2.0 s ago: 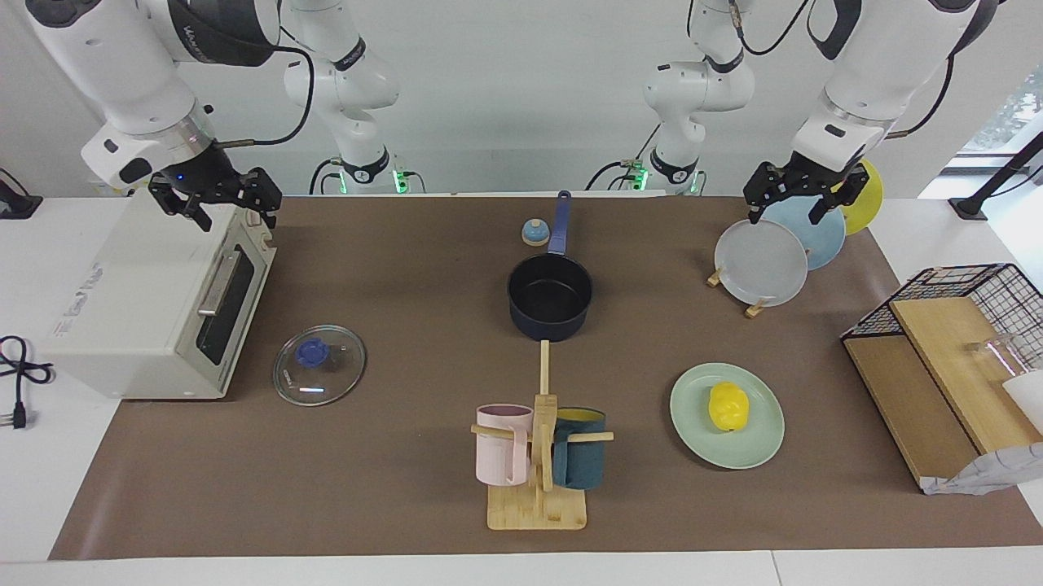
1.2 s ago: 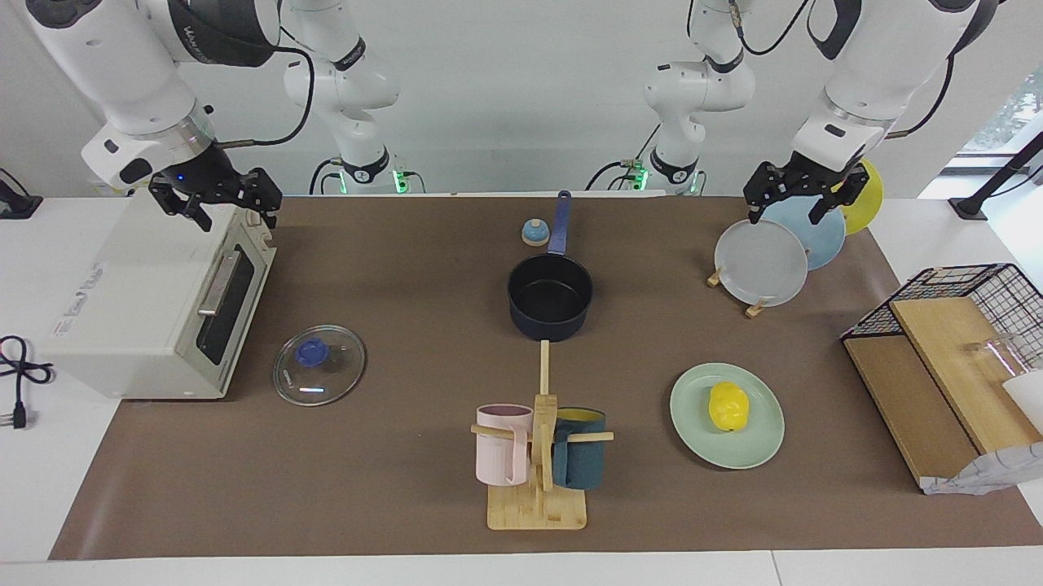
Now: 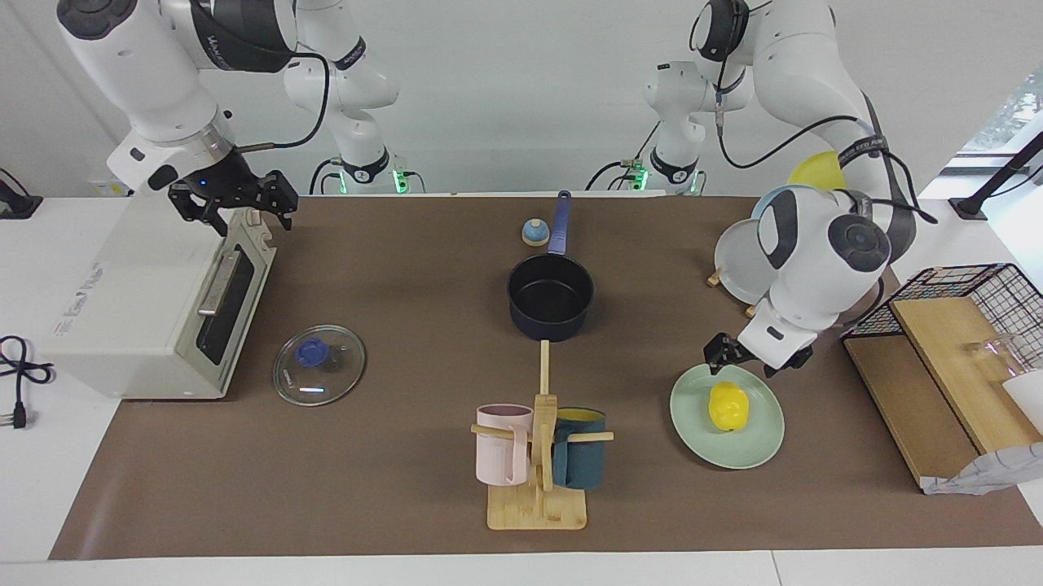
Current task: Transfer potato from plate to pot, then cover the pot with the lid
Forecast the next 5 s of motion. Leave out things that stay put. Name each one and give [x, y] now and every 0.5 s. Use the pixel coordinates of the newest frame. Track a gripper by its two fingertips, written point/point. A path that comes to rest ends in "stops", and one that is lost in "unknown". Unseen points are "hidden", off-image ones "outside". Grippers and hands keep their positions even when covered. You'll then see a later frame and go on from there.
yellow potato: [728, 405] [728, 405] [728, 405] [729, 394] [691, 312] [580, 270] [548, 287] stops
glass lid with blue knob: [318, 365] [318, 365] [318, 365] [318, 365] [318, 365] [318, 365] [318, 365] [318, 365] [319, 363] [331, 340] [360, 289]
robot's left gripper: [718, 398]/[768, 400] [712, 411]/[762, 414] [711, 411]/[754, 414] [718, 400]/[752, 404] [653, 269]/[689, 272] [542, 277]/[573, 281] [529, 296]/[558, 299] [534, 299]/[562, 301] [531, 298]/[558, 300] [530, 296]/[570, 300] [616, 265]/[668, 268]
robot's right gripper: [237, 247]/[295, 241] [279, 302]/[332, 293] [289, 339]/[339, 329] [286, 357]/[334, 345] [286, 359]/[333, 346] [287, 359]/[332, 347] [288, 359]/[332, 347] [294, 360]/[330, 350] [299, 356]/[332, 347] [316, 325]/[351, 315] [319, 282]/[357, 273]

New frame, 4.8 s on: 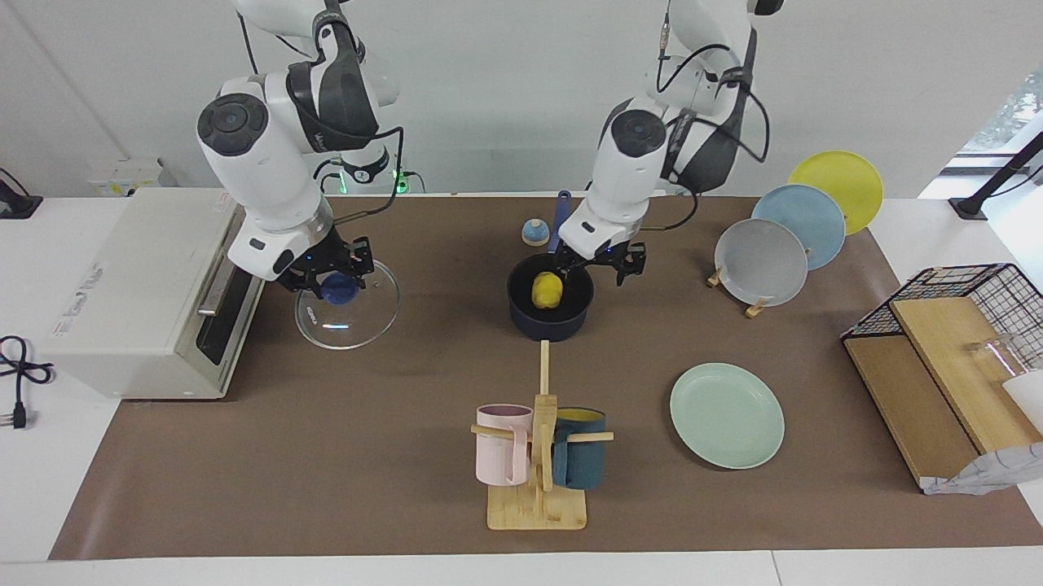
glass lid with blue knob: [345, 304] [385, 264] [497, 251] [531, 265] [541, 272] [548, 279] stops
robot's left gripper: [570, 281]/[617, 284] [721, 242]/[777, 246] [757, 201]/[812, 203] [756, 205]/[811, 208] [754, 210]/[810, 213] [749, 210]/[804, 213] [751, 209]/[806, 212] [752, 208]/[808, 210] [757, 208]/[812, 210] [764, 208]/[819, 209] [771, 208]/[826, 208]
robot's right gripper: [323, 295]/[360, 286] [356, 251]/[394, 243] [480, 235]/[515, 228] [516, 263]/[548, 257] [533, 259]/[563, 252] [534, 267]/[563, 261] [536, 273]/[565, 266] stops

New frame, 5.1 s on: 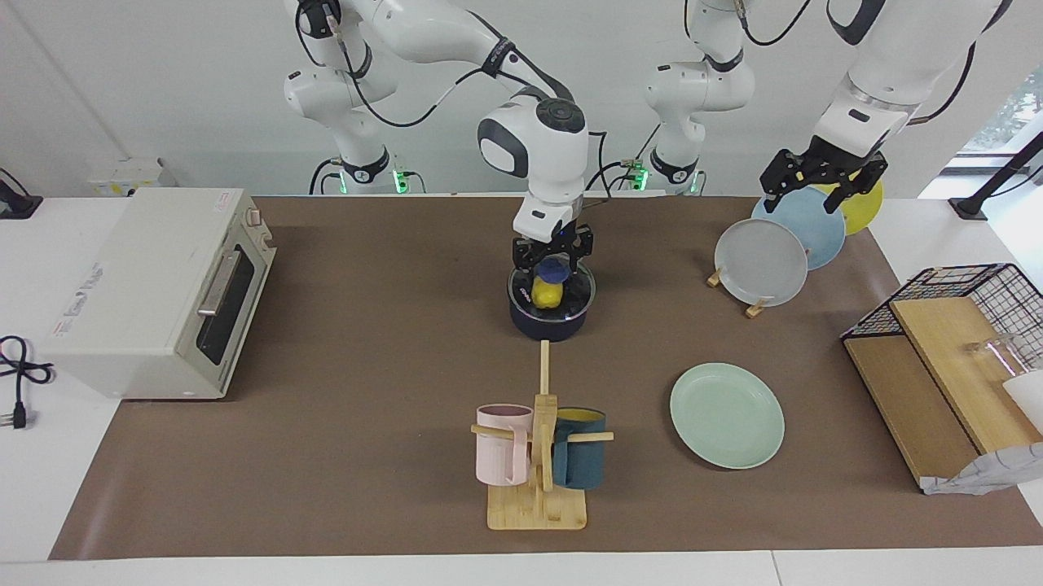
robot's left gripper: [773, 209]/[828, 208] [779, 207]/[834, 206] [780, 207]/[835, 205] [785, 207]/[840, 205] [786, 207]/[840, 205] [787, 206]/[841, 205] stops
robot's right gripper: [531, 279]/[570, 271] [522, 275]/[567, 268] [454, 250]/[506, 249] [337, 217]/[396, 220] [274, 207]/[335, 210] [240, 216]/[300, 218] [230, 216]/[290, 219] stops

